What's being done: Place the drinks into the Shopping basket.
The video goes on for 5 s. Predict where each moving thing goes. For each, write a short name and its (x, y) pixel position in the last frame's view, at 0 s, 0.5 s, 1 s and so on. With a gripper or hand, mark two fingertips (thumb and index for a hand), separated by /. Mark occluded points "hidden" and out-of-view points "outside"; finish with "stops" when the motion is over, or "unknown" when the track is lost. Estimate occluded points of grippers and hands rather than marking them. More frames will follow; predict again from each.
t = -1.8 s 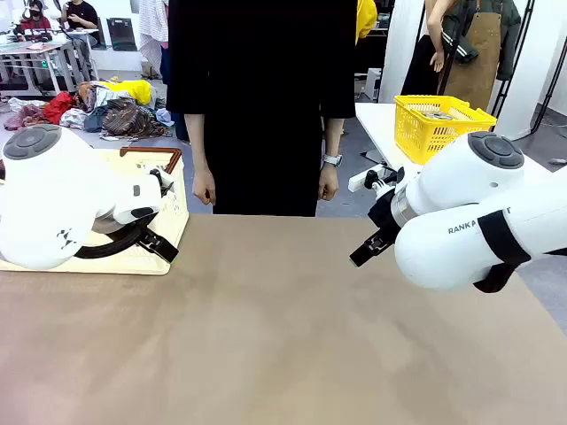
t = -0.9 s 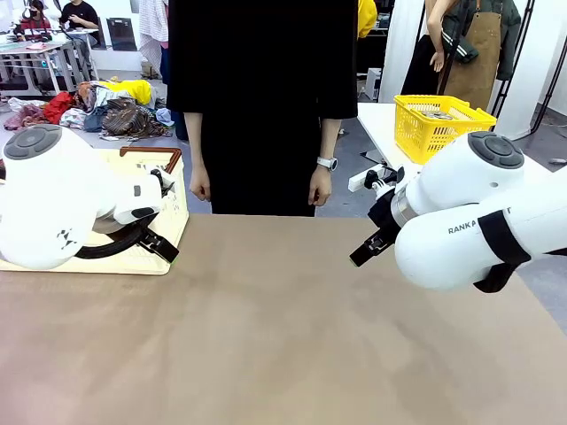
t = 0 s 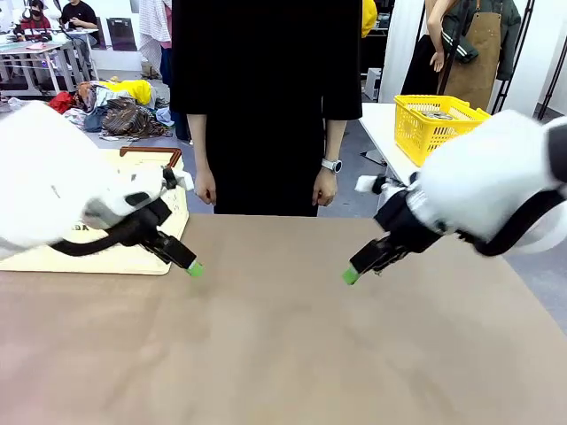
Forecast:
green soda can: (428, 134) (428, 134) (428, 134) (428, 134) (428, 134) (428, 134) (427, 131) (435, 85) (380, 166) (301, 264) (294, 275)
hand on the left: (214, 204)/(208, 203) (216, 205)/(210, 205) (219, 207)/(213, 207) (225, 209)/(219, 210) (271, 213)/(264, 214) (285, 214)/(279, 216) (282, 213)/(276, 215) (257, 213)/(250, 215) (226, 206)/(220, 207) (217, 196)/(211, 197) (216, 193)/(211, 194)
hand on the right: (314, 205)/(320, 205) (315, 205)/(322, 205) (319, 203)/(325, 203) (329, 191)/(335, 192) (379, 120)/(390, 117) (409, 101)/(423, 98) (420, 112)/(434, 112) (425, 76)/(443, 69) (373, 148)/(387, 149) (296, 251)/(313, 258) (285, 267)/(303, 274)
robot's left gripper: (197, 273)/(173, 260) (82, 186)/(79, 198) outside outside outside stops
robot's right gripper: (386, 281)/(360, 287) (485, 250)/(473, 228) outside outside stops

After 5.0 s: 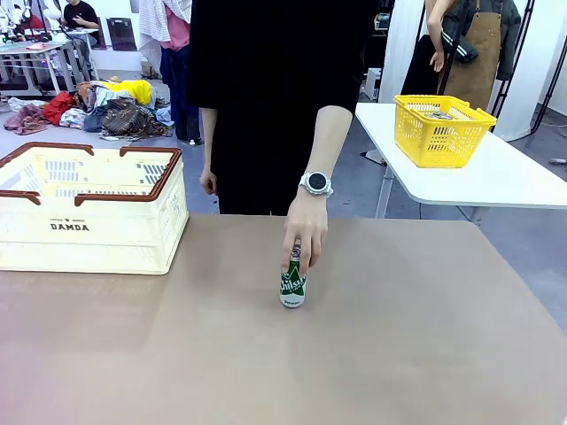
green soda can: (438, 136) (438, 136) (438, 136) (438, 136) (438, 136) (438, 136) (438, 136) (438, 136) (438, 136) (438, 121) (444, 87)
hand on the left: (216, 193)/(211, 194) (220, 197)/(214, 198) (233, 200)/(226, 201) (239, 204)/(232, 205) outside outside outside (265, 213)/(259, 215) (257, 213)/(250, 215) (256, 212)/(249, 214) (262, 212)/(255, 214)
hand on the right: (285, 267)/(303, 274) (346, 192)/(352, 197) (337, 197)/(337, 202) (342, 213)/(349, 216) (338, 207)/(343, 210) (340, 194)/(344, 198) (346, 177)/(350, 183) (390, 125)/(397, 129) (431, 101)/(444, 101) (434, 103)/(448, 101) (436, 80)/(456, 69)
robot's left gripper: outside outside outside (81, 139)/(76, 150) (229, 216)/(211, 204) (253, 232)/(232, 219) (257, 237)/(234, 224) (309, 239)/(263, 238) (320, 238)/(274, 241) (312, 246)/(268, 248) (317, 261)/(274, 262)

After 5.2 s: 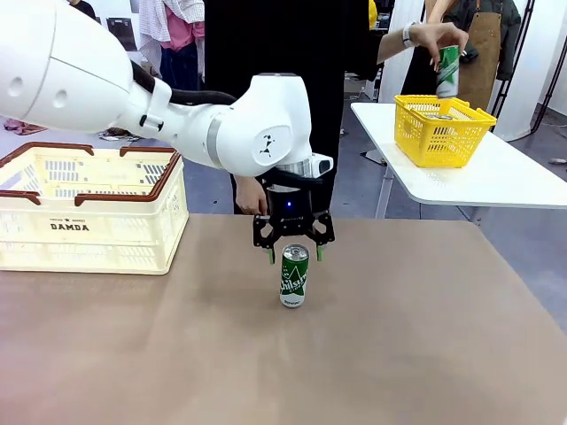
green soda can: (448, 71) (386, 143) (362, 209) (338, 274) stops
hand on the left: (265, 212)/(258, 214) (232, 211)/(225, 211) (225, 199)/(219, 199) (219, 187)/(213, 188) (218, 189)/(213, 190) (221, 196)/(216, 197) (232, 202)/(225, 202) (237, 201)/(230, 203) (235, 204)/(228, 205) (233, 201)/(226, 202) (228, 201)/(221, 202)
hand on the right: (437, 68)/(462, 52) (386, 124)/(408, 144) (359, 204)/(388, 222) (332, 284)/(368, 299) (325, 277)/(366, 297) (350, 215)/(375, 228) (341, 203)/(350, 208) (340, 211)/(345, 212) (337, 209)/(341, 212) (342, 205)/(346, 208) (330, 205)/(335, 208)
robot's left gripper: (318, 259)/(275, 261) (295, 163)/(246, 175) (148, 187)/(109, 214) (80, 182)/(50, 220) (123, 220)/(87, 252) (160, 222)/(122, 250) (130, 208)/(90, 243) (260, 234)/(212, 253) (308, 226)/(262, 229) (330, 231)/(284, 233) (313, 240)/(268, 240)

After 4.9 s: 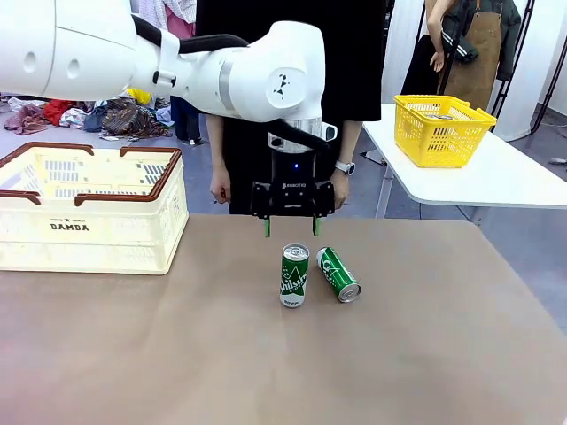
green soda can: (294, 275) (294, 275) (294, 275) (294, 275) (295, 274) (277, 229) (246, 196) (228, 158) (160, 98) (114, 120) (109, 175)
robot's left gripper: (314, 236)/(270, 236) (315, 257)/(271, 259) (312, 266)/(270, 267) (309, 274)/(281, 273) (309, 272)/(283, 272) (292, 219)/(261, 219) (271, 205)/(238, 205) (270, 201)/(238, 201) (167, 83)/(139, 88) (126, 115)/(100, 120) (123, 173)/(97, 178)

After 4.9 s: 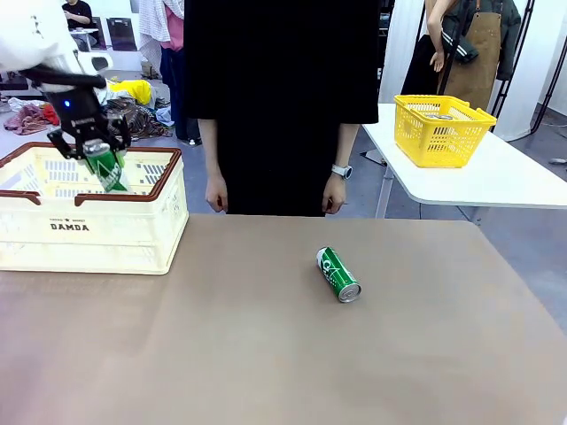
green soda can: (108, 170) (111, 197) (112, 198) (121, 205) (130, 219) (131, 228) stops
robot's left gripper: (121, 164)/(95, 169) (124, 193)/(97, 196) (125, 195)/(98, 198) (134, 200)/(109, 203) (141, 219)/(117, 221) (140, 222)/(116, 224) (145, 209)/(108, 212) (131, 147)/(91, 157) (60, 79)/(40, 120) outside outside

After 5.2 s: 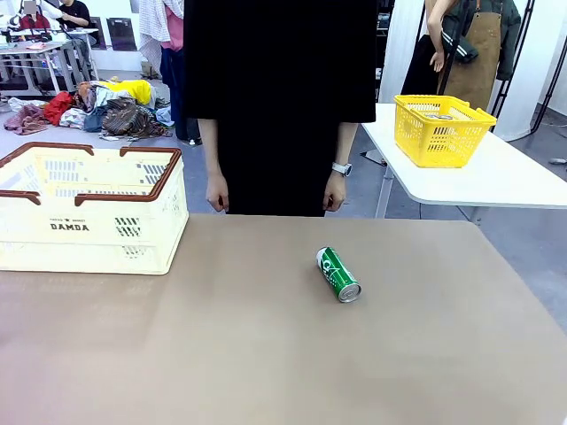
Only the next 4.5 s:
blue drink can: (429, 138) (429, 138) (429, 138) (429, 138) (429, 138) (429, 138) (429, 138) (429, 135) (425, 88) (304, 151)
hand on the left: (227, 210)/(220, 210) (227, 210)/(220, 211) (227, 210)/(220, 211) (229, 211)/(222, 212) (242, 212)/(235, 214) (271, 212)/(265, 215) (266, 212)/(259, 214) (270, 212)/(263, 214) outside (307, 149)/(299, 154)
hand on the right: (323, 209)/(330, 210) (324, 209)/(330, 210) (324, 209)/(330, 210) (326, 207)/(333, 208) (331, 197)/(338, 198) (349, 159)/(357, 165) (419, 112)/(436, 115) (423, 114)/(434, 116) (416, 81)/(438, 70) outside
robot's left gripper: outside outside outside outside (76, 107)/(56, 159) (249, 204)/(203, 221) (302, 257)/(255, 255) (296, 243)/(250, 242) (349, 252)/(307, 247) (342, 239)/(301, 234)

